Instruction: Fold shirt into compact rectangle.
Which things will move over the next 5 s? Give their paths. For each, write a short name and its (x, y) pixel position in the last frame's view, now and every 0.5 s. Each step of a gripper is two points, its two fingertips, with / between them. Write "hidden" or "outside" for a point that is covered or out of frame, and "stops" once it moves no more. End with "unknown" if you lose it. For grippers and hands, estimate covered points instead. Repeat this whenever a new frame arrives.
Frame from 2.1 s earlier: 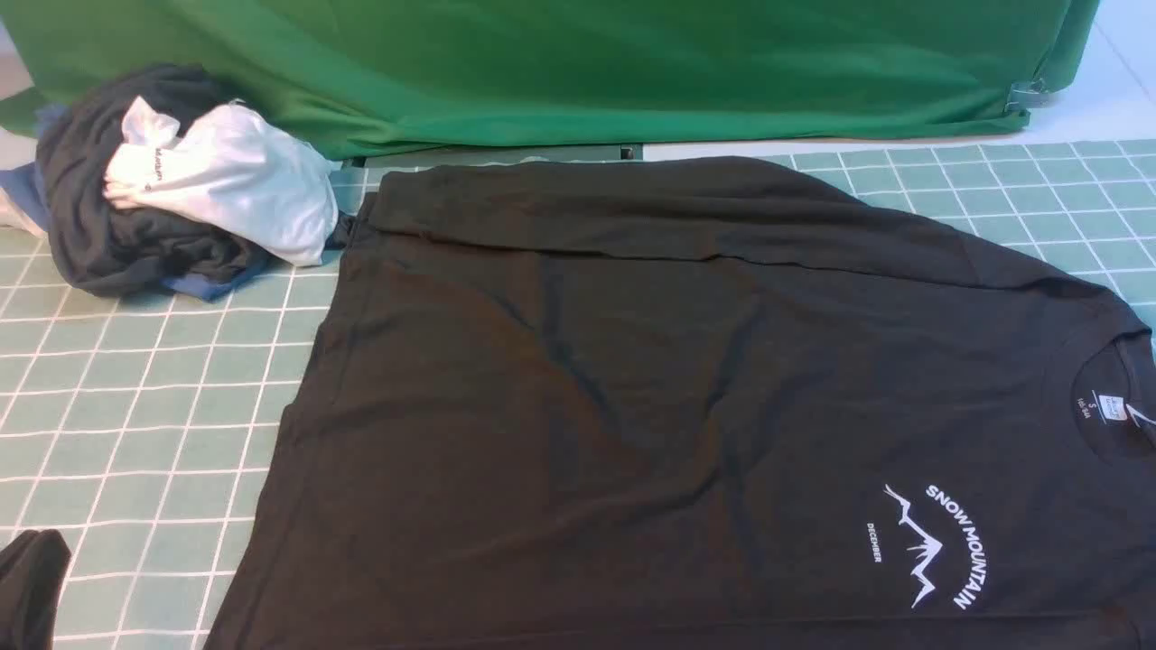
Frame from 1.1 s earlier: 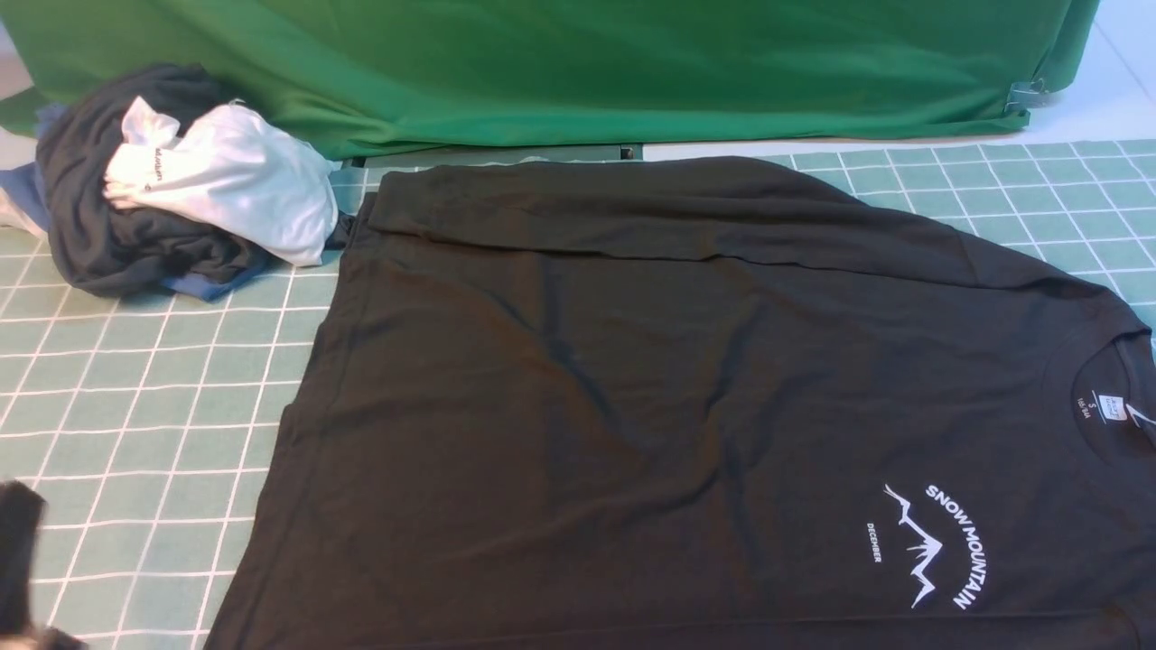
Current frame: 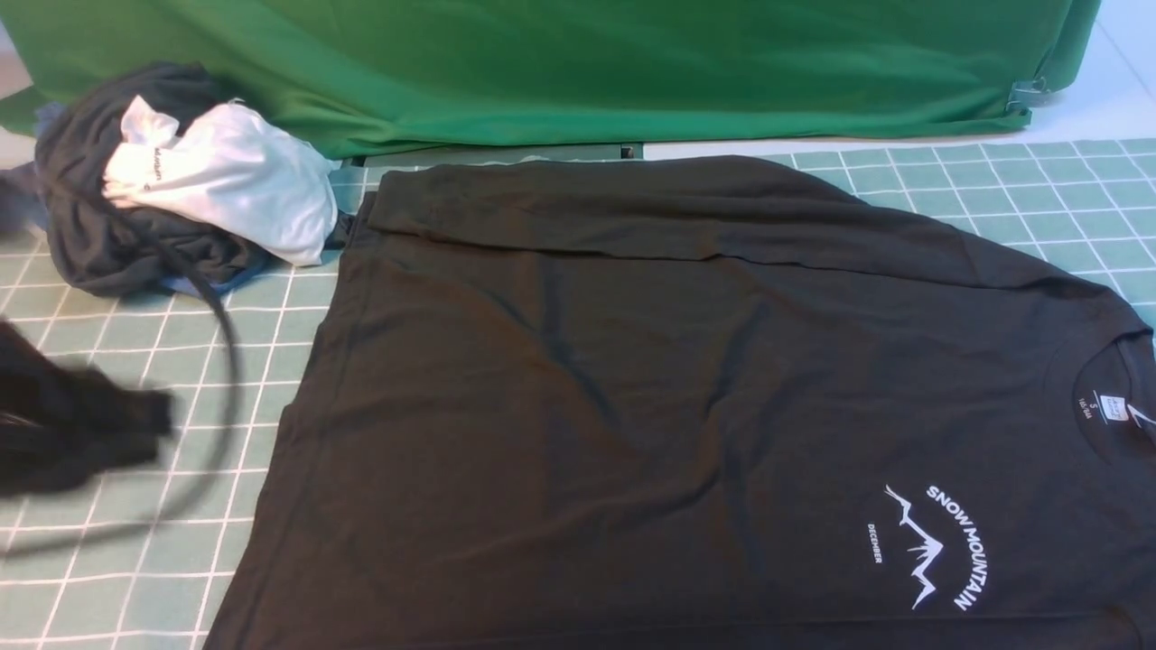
dark long-sleeve shirt: (690, 430) (690, 430) (690, 430) (690, 430) (690, 430) (673, 417) stops
robot's left gripper: (136, 439)/(139, 438) outside outside outside outside (286, 268)/(287, 269) (340, 219)/(341, 219) (347, 260)/(353, 265) (264, 230)/(313, 265) (335, 333)/(335, 334) (304, 577)/(305, 578)
robot's right gripper: outside outside (976, 436)/(977, 435) (969, 436)/(971, 435) (967, 431)/(969, 429) (963, 408)/(966, 406) (960, 404)/(966, 400) (988, 471)/(999, 464) (954, 590)/(1036, 522) (847, 648)/(909, 579) outside/(863, 613)

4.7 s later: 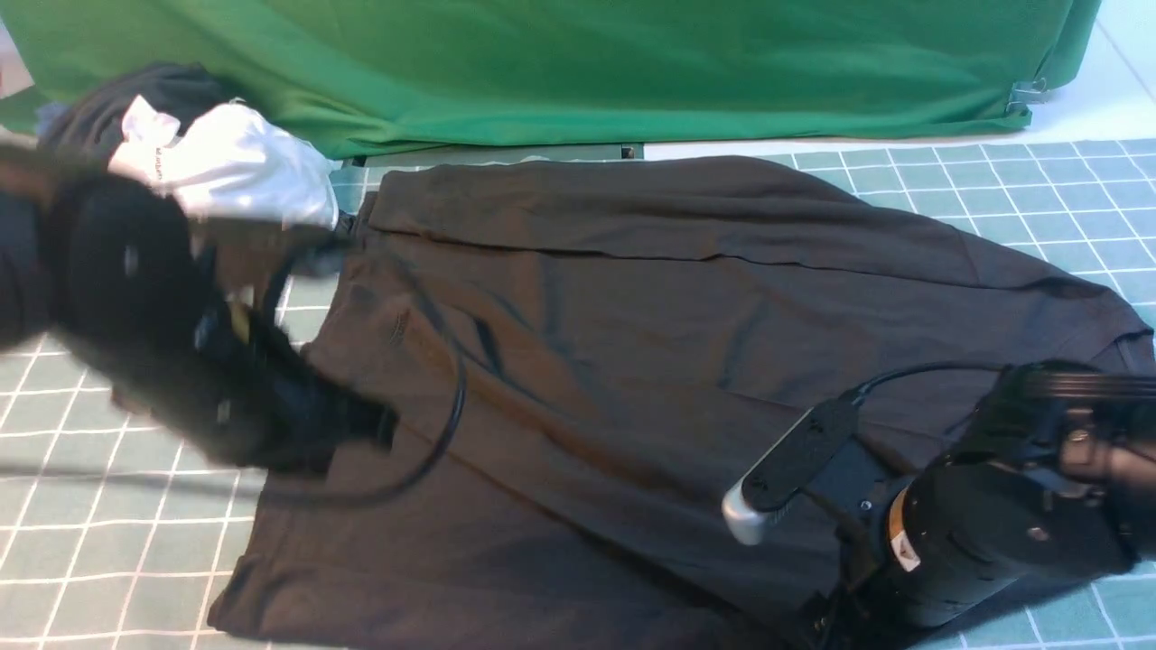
dark long-sleeve shirt: (672, 417) (672, 417) (698, 434) (719, 448) (719, 448) (719, 448) (719, 448) (718, 450) (716, 452) stops
robot's left gripper: (319, 447)/(319, 447) (303, 590)/(304, 590) (291, 585)/(293, 585) (324, 397)/(326, 397) (394, 237)/(404, 235) (407, 278)/(466, 260) (420, 284)/(468, 262) (426, 231)/(429, 230) (377, 158)/(380, 157) (335, 215)/(339, 215) (321, 457)/(325, 456)
robot's right gripper: outside/(877, 582) (852, 643)/(856, 638) outside outside outside/(1006, 648) (1028, 634)/(1031, 631) (1028, 634)/(1034, 628) (1042, 609)/(1052, 600) outside outside outside

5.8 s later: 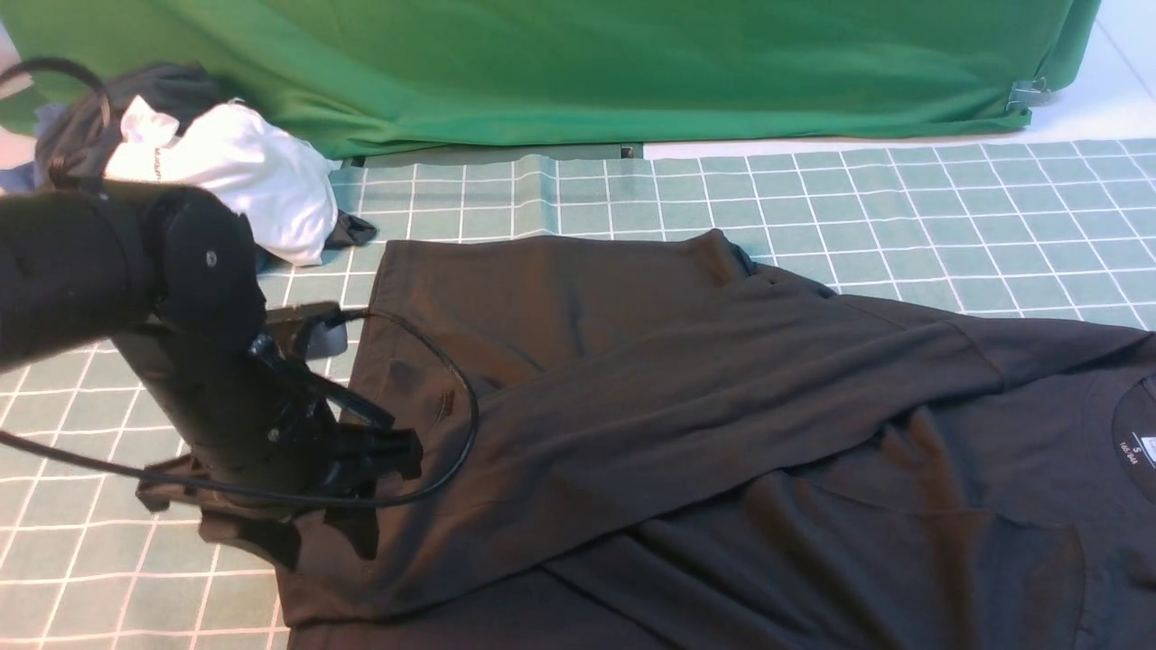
robot's left gripper: (303, 554)/(369, 547) (264, 415)/(274, 415) (208, 346)/(210, 346) (208, 352)/(210, 352) (230, 433)/(232, 433) (232, 428)/(234, 428) (231, 431)/(233, 431) outside outside outside outside
robot's right gripper: outside outside (879, 225)/(916, 208) (778, 264)/(817, 244) (792, 282)/(795, 281) (832, 232)/(835, 231) (877, 195)/(919, 183) (1040, 32)/(1041, 31) (1100, 297)/(1102, 296) (1090, 318)/(1092, 317) (1090, 322)/(1092, 321)

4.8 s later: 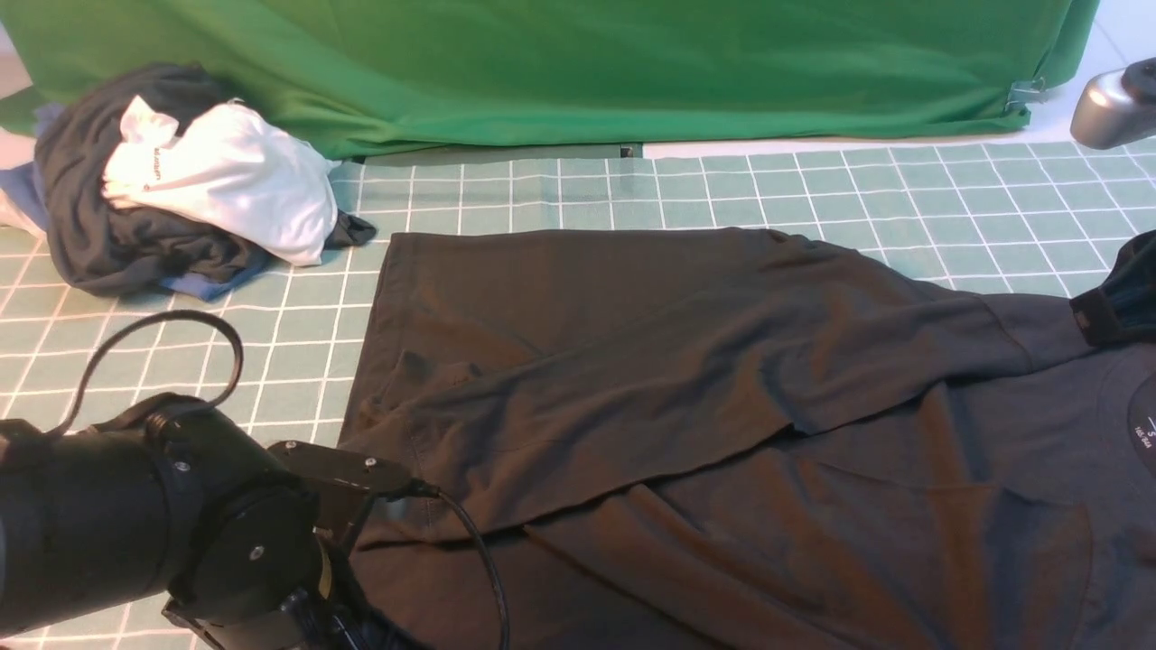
dark long-sleeve shirt: (721, 457) (721, 457) (721, 457) (721, 457) (721, 457) (721, 457) (721, 457) (721, 457) (721, 457) (719, 441) (717, 415)
robot's left gripper: outside outside outside outside outside outside outside outside outside outside (338, 403)/(340, 404)
robot's right gripper: (1090, 318)/(1091, 317) (1092, 332)/(1095, 331) (1106, 385)/(1109, 384) outside outside outside outside outside outside outside (1026, 519)/(1029, 515)

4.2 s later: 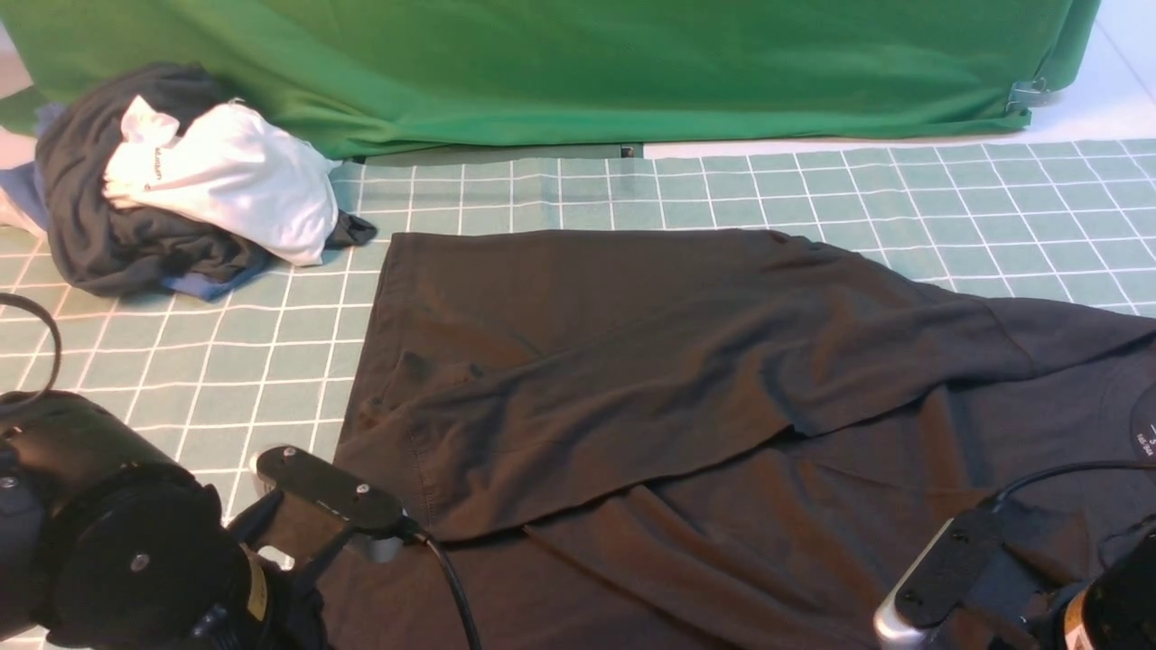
dark long-sleeve shirt: (721, 457) (718, 431) (719, 407) (722, 379) (722, 352) stops
robot's left gripper: outside (285, 586)/(288, 588) (384, 319)/(387, 320) (365, 251)/(367, 252) (381, 216)/(383, 216) (375, 225)/(387, 225) (270, 195)/(302, 201) (392, 247)/(393, 247) (402, 441)/(403, 441) stops
robot's right gripper: outside outside (965, 424)/(969, 420) (941, 303)/(945, 300) (875, 238)/(878, 236) (824, 211)/(870, 182) (996, 137)/(997, 137) outside outside outside (1104, 322)/(1153, 327)

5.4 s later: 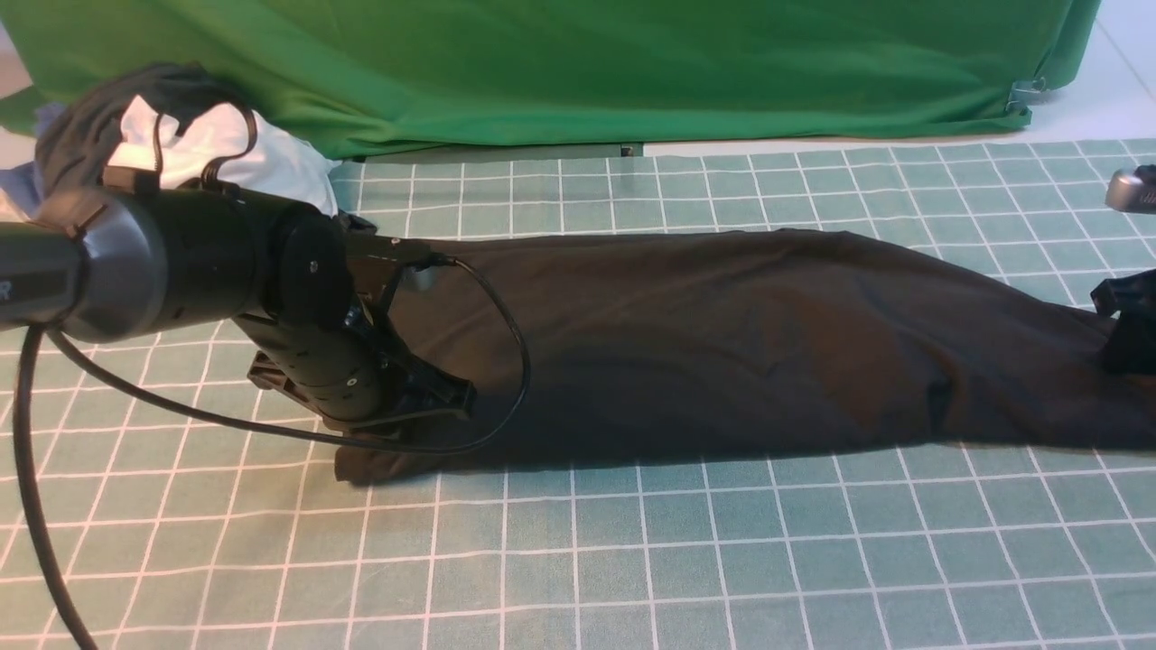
robot's left gripper: (402, 436)/(403, 436) (402, 435)/(403, 435) (403, 435)/(403, 435) (402, 435)/(403, 435) (403, 435)/(403, 435) (403, 434)/(404, 434) (401, 437)/(403, 437) (404, 436)/(405, 436) (380, 377)/(381, 377) (374, 408)/(376, 408) (368, 425)/(370, 425)
robot's right gripper: (1111, 362)/(1140, 364) outside outside outside outside outside outside outside outside outside outside

